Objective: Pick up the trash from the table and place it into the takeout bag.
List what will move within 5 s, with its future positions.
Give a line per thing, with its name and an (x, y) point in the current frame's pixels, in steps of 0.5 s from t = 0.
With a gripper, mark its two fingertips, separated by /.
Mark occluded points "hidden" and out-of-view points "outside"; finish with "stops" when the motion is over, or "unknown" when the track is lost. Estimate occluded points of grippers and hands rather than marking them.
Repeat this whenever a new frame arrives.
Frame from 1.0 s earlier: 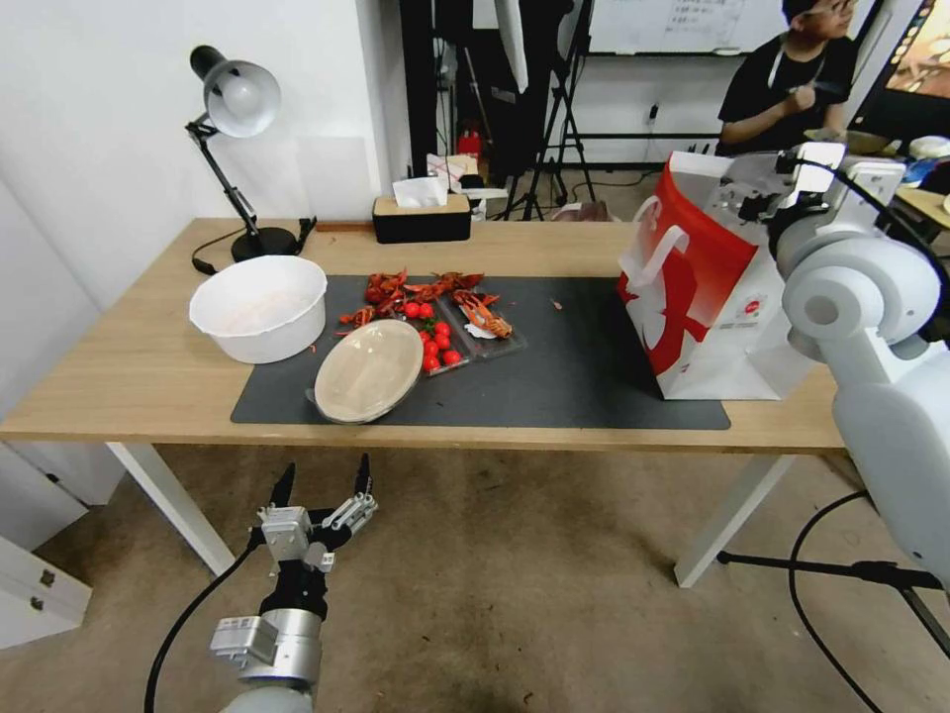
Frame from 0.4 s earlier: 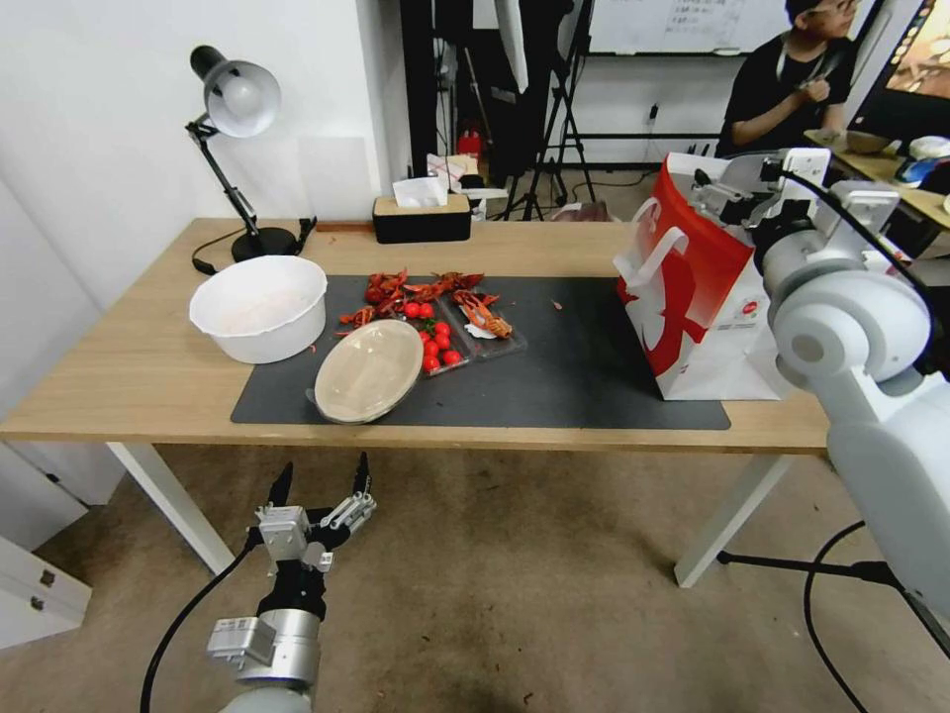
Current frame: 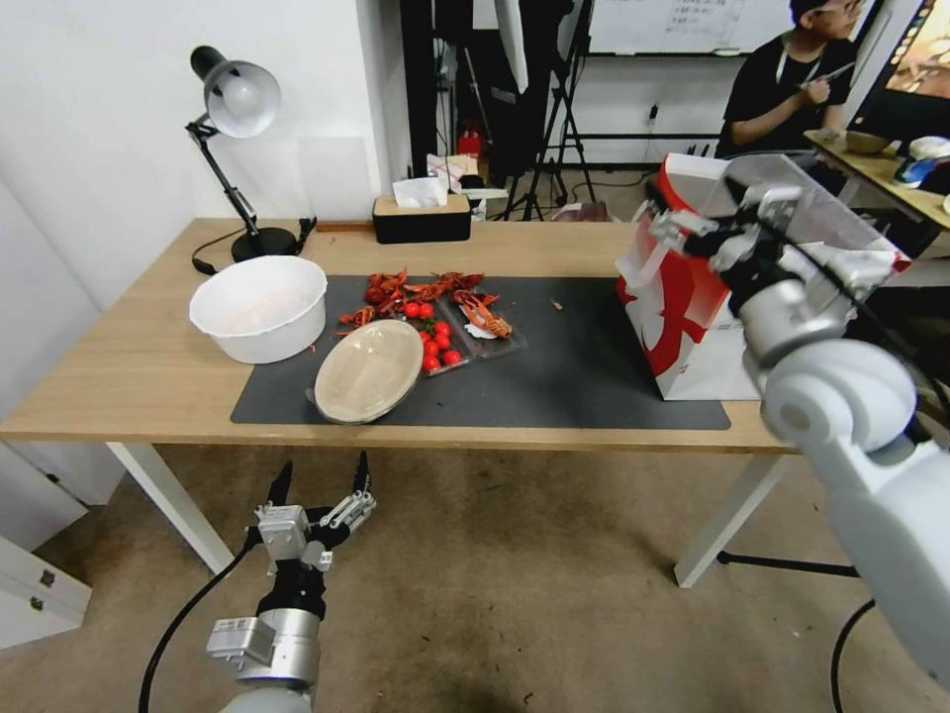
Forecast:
beige oval paper plate: (368, 371) (368, 371) (368, 371) (368, 371) (368, 371) (368, 371) (368, 371) (370, 368) (355, 340) (374, 258) (442, 200)
robot's left gripper: (295, 464)/(365, 454) (295, 464)/(365, 454) (295, 463)/(363, 452) (289, 459)/(353, 440) (322, 429)/(349, 382) (330, 433)/(357, 386) (338, 419)/(356, 386) (348, 402)/(351, 396) (337, 391)/(337, 390) (341, 292)/(341, 292) (390, 242)/(391, 242)
robot's right gripper: (722, 181)/(645, 188) (697, 214)/(625, 224) (683, 312)/(615, 325) (687, 395)/(620, 403) (692, 426)/(625, 435) (693, 421)/(625, 429) (692, 422)/(624, 431) (694, 422)/(627, 430) (692, 419)/(625, 427) (683, 421)/(614, 431) (693, 431)/(621, 441)

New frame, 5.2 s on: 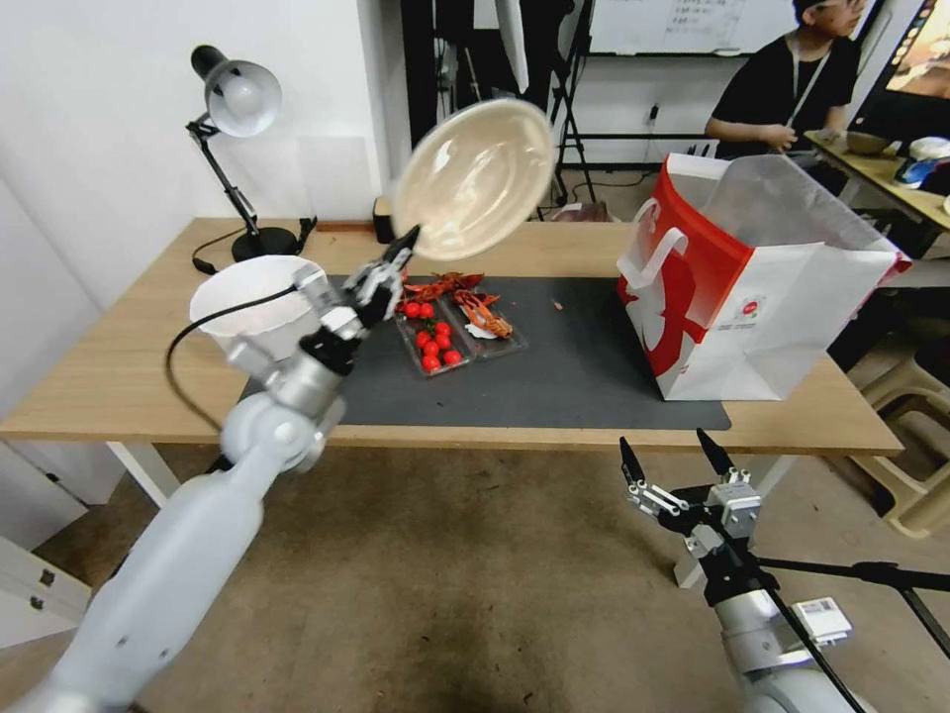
beige oval paper plate: (473, 180) (617, 136) (751, 127) hidden hidden hidden hidden hidden hidden hidden hidden
robot's left gripper: (436, 225)/(436, 225) (569, 174)/(569, 174) (698, 159)/(698, 159) (766, 157)/(766, 157) (724, 134)/(757, 157) (563, 147)/(631, 169) (413, 224)/(480, 239) (320, 320)/(389, 332) (273, 390)/(347, 390) (276, 445)/(350, 440) (275, 449)/(348, 443)
robot's right gripper: (696, 432)/(623, 441) (701, 436)/(624, 445) (710, 442)/(630, 450) (720, 443)/(639, 450) (722, 445)/(642, 452) (719, 441)/(638, 448) (711, 439)/(632, 448) (697, 438)/(620, 450) (689, 435)/(613, 446) (700, 439)/(627, 437) (696, 444)/(624, 442)

